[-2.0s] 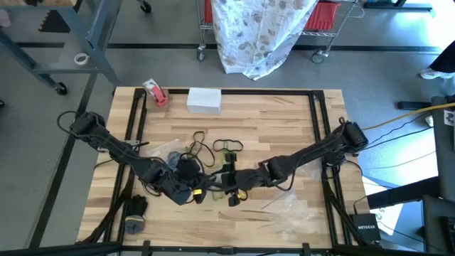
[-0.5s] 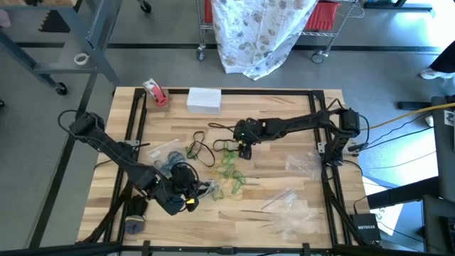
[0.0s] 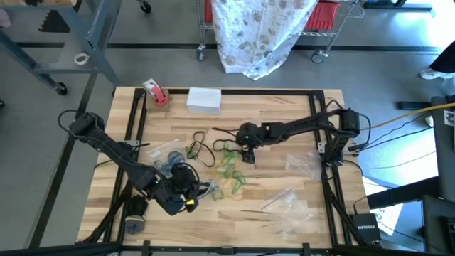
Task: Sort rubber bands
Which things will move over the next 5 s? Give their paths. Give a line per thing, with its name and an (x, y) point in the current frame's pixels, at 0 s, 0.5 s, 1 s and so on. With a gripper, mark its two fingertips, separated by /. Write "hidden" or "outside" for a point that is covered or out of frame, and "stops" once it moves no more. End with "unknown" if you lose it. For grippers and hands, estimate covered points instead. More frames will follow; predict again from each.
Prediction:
clear plastic zip bag: (208, 188) (208, 186) (210, 186) (213, 186) (215, 186) (215, 186) (214, 183) (214, 180) stops
black rubber band: (227, 146) (227, 146) (226, 160) (224, 174) (222, 188) (217, 190) (214, 192) (213, 187) (213, 182) (214, 183) (214, 179)
robot's left gripper: (202, 183)/(202, 183) (203, 181)/(203, 181) (203, 181)/(203, 182) (203, 181)/(203, 181) (210, 179)/(210, 179) (216, 182)/(216, 182) (216, 182)/(216, 182) (217, 182)/(217, 182) (217, 180)/(217, 180) (211, 175)/(211, 175) (211, 175)/(211, 175)
robot's right gripper: (239, 153)/(240, 141) (235, 152)/(236, 140) (240, 147)/(240, 146) (244, 147)/(244, 146) (229, 192)/(229, 191) (210, 196)/(210, 196) (213, 182)/(213, 182) (216, 172)/(216, 171) (216, 171)/(216, 170) (214, 175)/(216, 166) (219, 196)/(217, 185)

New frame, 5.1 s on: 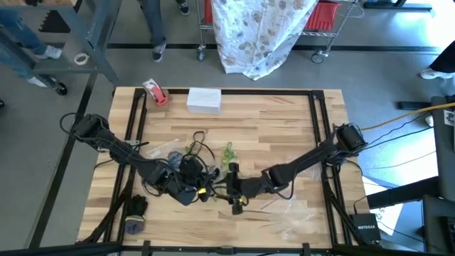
clear plastic zip bag: (215, 177) (217, 178) (219, 177) (220, 177) (221, 178) (221, 178) (219, 177) (217, 177) (200, 162) (188, 149) (184, 145)
black rubber band: (214, 178) (215, 177) (216, 177) (216, 178) (216, 180) (218, 179) (216, 178) (213, 178) (197, 163) (185, 149) (180, 145)
robot's left gripper: (212, 175)/(212, 175) (212, 177)/(212, 177) (213, 177)/(213, 177) (214, 178)/(214, 178) (213, 177)/(213, 177) (215, 175)/(215, 175) (219, 177)/(219, 177) (213, 176)/(214, 176) (193, 159)/(193, 160) (181, 138)/(181, 138) (181, 137)/(181, 137)
robot's right gripper: (216, 195)/(215, 184) (214, 180)/(217, 169) (222, 193)/(220, 183) (220, 184)/(219, 178) (224, 194)/(224, 194) (218, 202)/(218, 198) (212, 190)/(212, 186) (217, 190)/(217, 186) (221, 171)/(221, 168) (211, 162)/(213, 156) (203, 157)/(209, 144)

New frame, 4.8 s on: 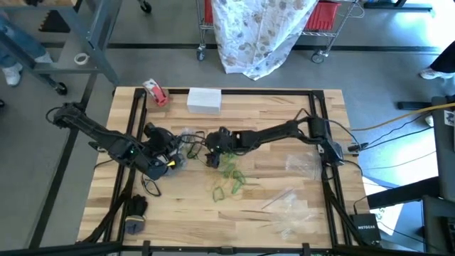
clear plastic zip bag: (184, 145) (183, 144) (184, 144) (183, 146) (183, 146) (187, 153) (193, 163) (207, 190) (210, 196) (212, 192) (217, 182)
black rubber band: (181, 145) (180, 144) (181, 145) (181, 146) (181, 146) (185, 154) (191, 165) (205, 191) hidden hidden hidden
black rubber band: (203, 154) (203, 154) (201, 154) (199, 155) (198, 156) (197, 166) (198, 181) (197, 211) (201, 217) (210, 199) (216, 187)
robot's left gripper: (181, 137)/(181, 137) (181, 137)/(181, 137) (181, 138)/(181, 138) (181, 138)/(181, 138) (182, 138)/(182, 138) (182, 143)/(182, 143) (188, 155)/(188, 155) (207, 181)/(207, 181) (214, 191)/(214, 191) (213, 185)/(213, 185) (215, 174)/(215, 174)
robot's right gripper: (206, 155)/(211, 143) (202, 166)/(205, 152) (201, 163)/(205, 148) (202, 167)/(205, 152) (202, 164)/(204, 154) (204, 167)/(205, 166) (210, 182)/(210, 182) (203, 201)/(203, 200) (203, 203)/(203, 203) (210, 189)/(210, 189) (223, 167)/(223, 167)

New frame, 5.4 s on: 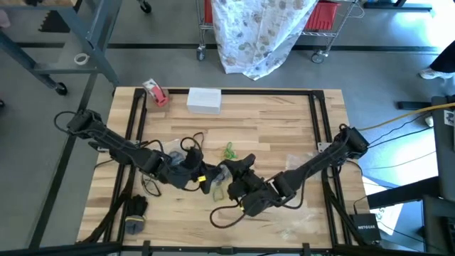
clear plastic zip bag: (221, 174) (225, 169) (226, 166) (226, 162) (227, 157) (226, 158) (224, 160) (222, 165) stops
robot's left gripper: (220, 169)/(220, 169) (221, 160)/(221, 160) (222, 156)/(222, 156) (225, 152)/(225, 152) (224, 152)/(224, 152) (225, 154)/(225, 154) (224, 161)/(224, 161) (223, 162)/(223, 162) (218, 160)/(218, 160) stops
robot's right gripper: (226, 160)/(226, 160) (229, 158)/(229, 158) (232, 153)/(232, 153) (230, 157)/(230, 157) (238, 151)/(238, 151) (222, 165)/(222, 165) (218, 157)/(218, 157) (223, 163)/(223, 163) (220, 174)/(221, 165) (230, 178)/(229, 165) (230, 179)/(231, 169)

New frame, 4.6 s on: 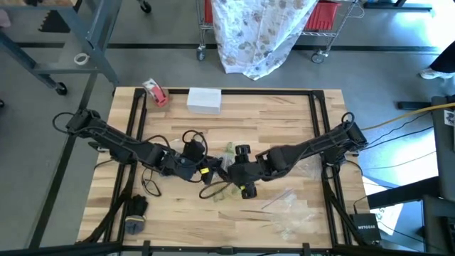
clear plastic zip bag: (223, 165) (223, 165) (223, 166) (223, 166) (222, 167) (218, 173) (213, 162) (193, 137) (186, 123) stops
black rubber band: hidden (220, 168) (220, 168) hidden hidden hidden (211, 161) (192, 138) (188, 125) stops
black rubber band: hidden (220, 169) (221, 169) hidden hidden hidden (212, 161) (193, 138) (188, 125) stops
robot's left gripper: (217, 160)/(217, 160) (217, 160)/(217, 160) (217, 161)/(217, 161) (218, 160)/(218, 160) (218, 161)/(218, 161) (213, 158)/(213, 158) (210, 153)/(210, 153) (190, 128)/(190, 128) (177, 111)/(177, 111) stops
robot's right gripper: (234, 180)/(233, 168) (226, 180)/(227, 170) (217, 166)/(218, 160) (223, 179)/(222, 174) (222, 171)/(221, 167) (224, 180)/(224, 180) (223, 177)/(223, 175) (220, 165)/(219, 152) (204, 159)/(203, 148) (198, 156)/(195, 147) (195, 153)/(192, 144)

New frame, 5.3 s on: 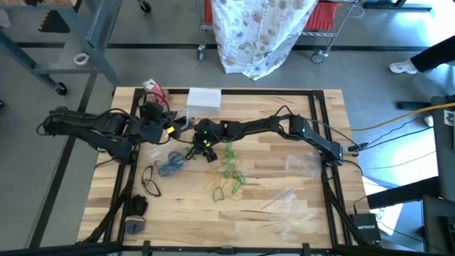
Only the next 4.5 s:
clear plastic zip bag: (186, 121) (186, 122) (191, 137) (198, 158) (205, 179) (207, 182) stops
black rubber band: (187, 124) (188, 124) (191, 138) (197, 159) (204, 179) (206, 183) stops
black rubber band: (188, 124) (188, 124) (191, 138) (198, 159) (204, 179) (206, 183) stops
black rubber band: (194, 149) (195, 152) (198, 171) (202, 180) (206, 190) (208, 190) (209, 188) (207, 185) stops
robot's left gripper: (177, 112)/(177, 112) (178, 113)/(178, 113) (183, 128)/(183, 128) (197, 160)/(197, 160) (203, 176)/(203, 176) (204, 179)/(204, 179) (205, 179)/(205, 179) (205, 176)/(205, 176) stops
robot's right gripper: (197, 156)/(193, 147) (201, 155)/(201, 155) (207, 168)/(206, 168) (213, 195)/(213, 195) (206, 195)/(206, 195) (201, 184)/(201, 184) (204, 186)/(204, 186) (207, 190)/(207, 190) (207, 187)/(207, 185) (208, 183)/(209, 172)

